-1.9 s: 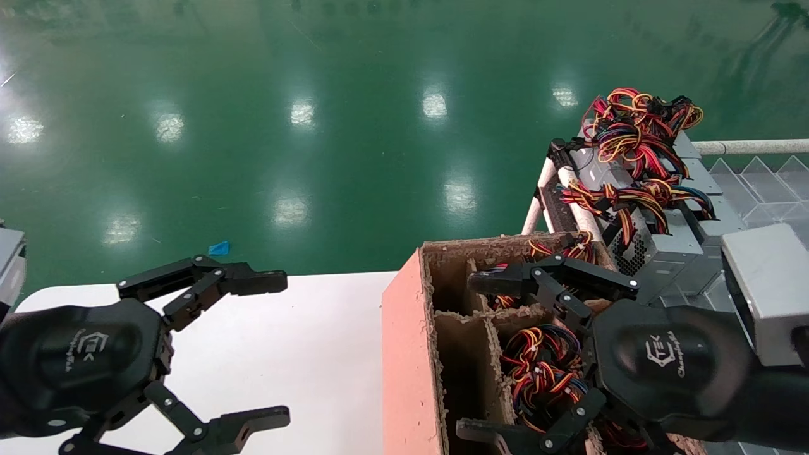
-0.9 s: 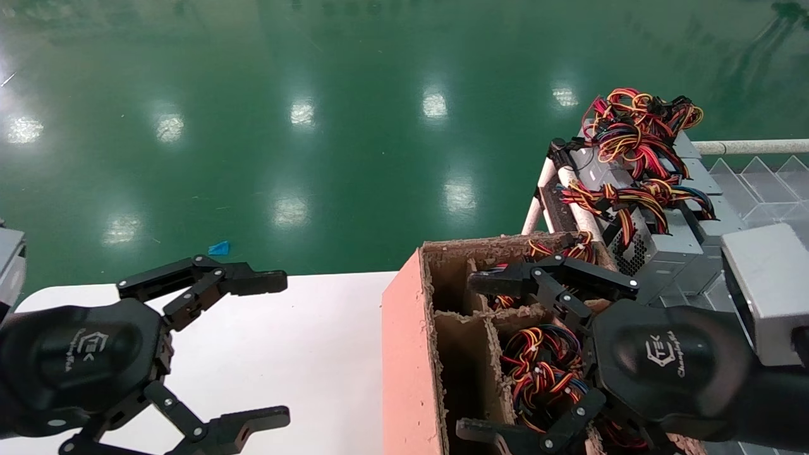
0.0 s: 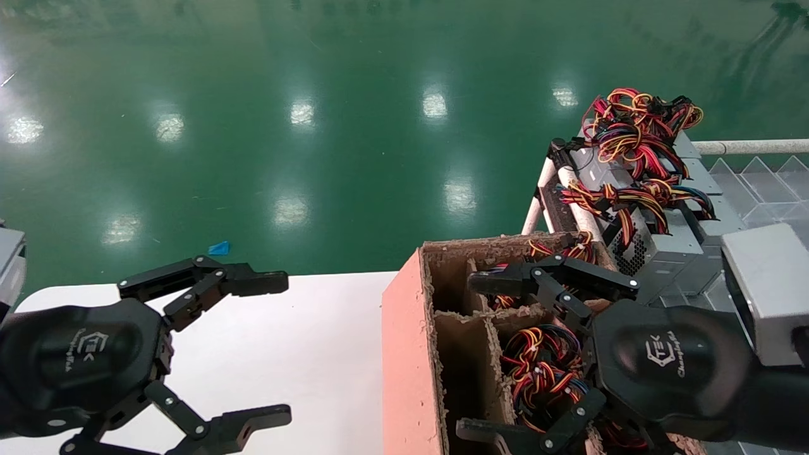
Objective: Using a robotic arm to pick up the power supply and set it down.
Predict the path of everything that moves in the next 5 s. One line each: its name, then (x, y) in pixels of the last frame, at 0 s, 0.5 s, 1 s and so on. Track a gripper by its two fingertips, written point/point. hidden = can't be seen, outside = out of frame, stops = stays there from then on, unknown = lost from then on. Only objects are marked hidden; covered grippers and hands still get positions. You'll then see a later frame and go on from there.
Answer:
grey power supply with coloured cables: (509, 293) (509, 293) (509, 293) (509, 293) (509, 293) (508, 286) (515, 263) (546, 228) (639, 210) (732, 236) (751, 335)
left gripper: (287, 282)/(289, 415) (297, 291)/(301, 397) (305, 313)/(308, 367) (310, 328)/(312, 347) stops
right gripper: (469, 282)/(458, 428) (537, 250)/(503, 322) (526, 264)/(498, 319) (509, 271)/(490, 305) (483, 268)/(478, 276) (499, 225)/(490, 238) (526, 157)/(513, 176) (575, 68)/(560, 91) outside outside outside

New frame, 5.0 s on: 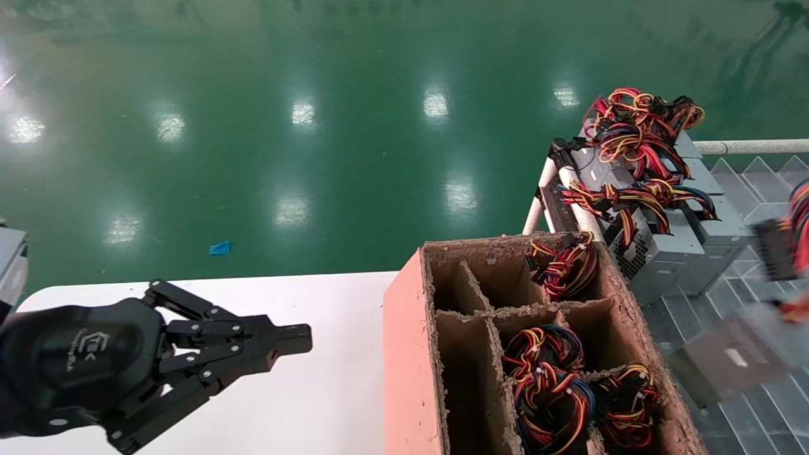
grey power supply with coloured cables: (751, 335) (748, 312) (743, 268) (732, 272) (724, 276) (727, 278) (699, 283) (682, 286) (677, 298) (674, 306) (674, 306)
right gripper: outside outside outside outside outside outside outside (758, 135)/(739, 154) (766, 128)/(737, 152) (796, 100)/(762, 139) (765, 103)/(721, 164)

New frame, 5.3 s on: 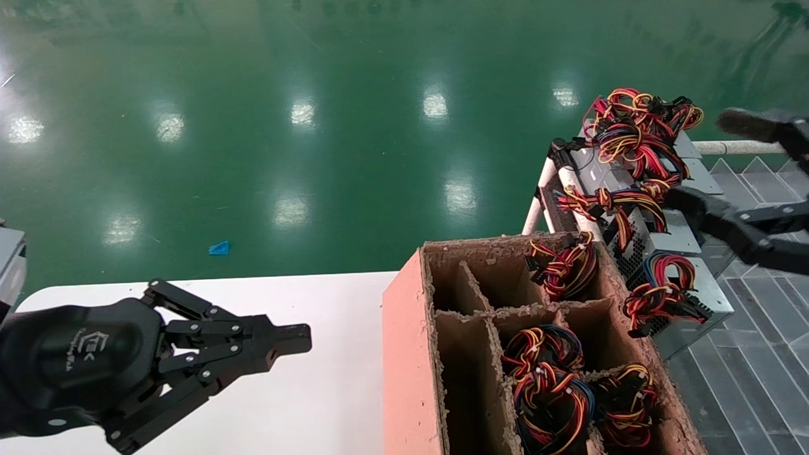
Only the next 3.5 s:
left gripper: (310, 334)/(311, 341) (303, 315)/(305, 366) (296, 297)/(299, 391) (291, 285)/(294, 408) (288, 282)/(291, 412) stops
right gripper: (720, 120)/(666, 197) (631, 176)/(592, 277) (542, 232)/(517, 358) (484, 269)/(470, 410) (475, 277)/(462, 422) (468, 284)/(457, 431) stops

